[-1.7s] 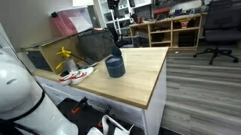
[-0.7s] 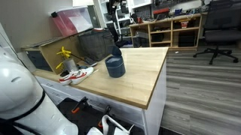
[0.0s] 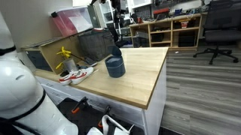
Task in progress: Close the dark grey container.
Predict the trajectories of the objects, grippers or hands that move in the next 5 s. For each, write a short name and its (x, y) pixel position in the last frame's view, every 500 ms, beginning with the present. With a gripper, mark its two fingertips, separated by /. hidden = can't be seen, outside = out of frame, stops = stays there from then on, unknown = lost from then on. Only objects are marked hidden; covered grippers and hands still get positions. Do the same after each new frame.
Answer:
gripper: (122, 24)/(117, 29) (119, 30)/(115, 33) (117, 32)/(113, 33) (115, 39)/(113, 39) (111, 39)/(111, 39) (113, 41)/(113, 41) (114, 44)/(114, 44) (114, 44)/(114, 44) (113, 45)/(113, 45) (114, 46)/(114, 46) (114, 47)/(114, 47)

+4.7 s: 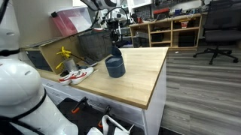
gripper: (114, 46)/(114, 46) (115, 48)/(115, 48) (115, 50)/(115, 50) (116, 52)/(116, 52) (115, 51)/(115, 51) (108, 47)/(108, 47) (107, 42)/(107, 42) (111, 41)/(111, 41) (114, 43)/(114, 43) (115, 45)/(115, 45) (117, 46)/(117, 46)

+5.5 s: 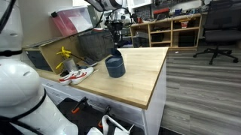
dark grey container lid: (116, 53) (116, 54) (115, 56) (114, 58) (113, 58) (113, 59) (113, 59) (113, 59) (113, 59) (114, 56) (114, 53)
gripper: (116, 48)/(116, 48) (114, 51)/(114, 51) (115, 53)/(115, 53) (114, 57)/(114, 57) (111, 60)/(111, 59) (113, 59)/(113, 59) (114, 60)/(114, 60) (114, 60)/(114, 60) (114, 60)/(114, 60) (114, 60)/(114, 60) (101, 52)/(101, 52)

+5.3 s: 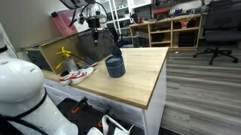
gripper: (96, 46)/(96, 46) (102, 45)/(102, 45) (106, 39)/(106, 39) (114, 34)/(109, 35) (121, 31)/(113, 34) (121, 31)/(112, 34) (122, 34)/(113, 36) (121, 41)/(112, 42) (119, 49)/(113, 49) (114, 50)/(114, 51) (113, 51)/(113, 51)

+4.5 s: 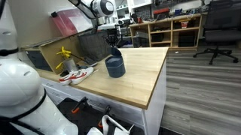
dark grey container lid: (116, 52) (115, 55) (114, 57) stops
gripper: (115, 51)/(114, 51) (113, 51)/(113, 51) (113, 57)/(113, 57) (113, 60)/(113, 60) (113, 60)/(113, 60) (113, 61)/(113, 61) (112, 58)/(112, 58) (111, 50)/(110, 50) (112, 40)/(111, 40) (113, 25)/(113, 25) (112, 16)/(112, 16)

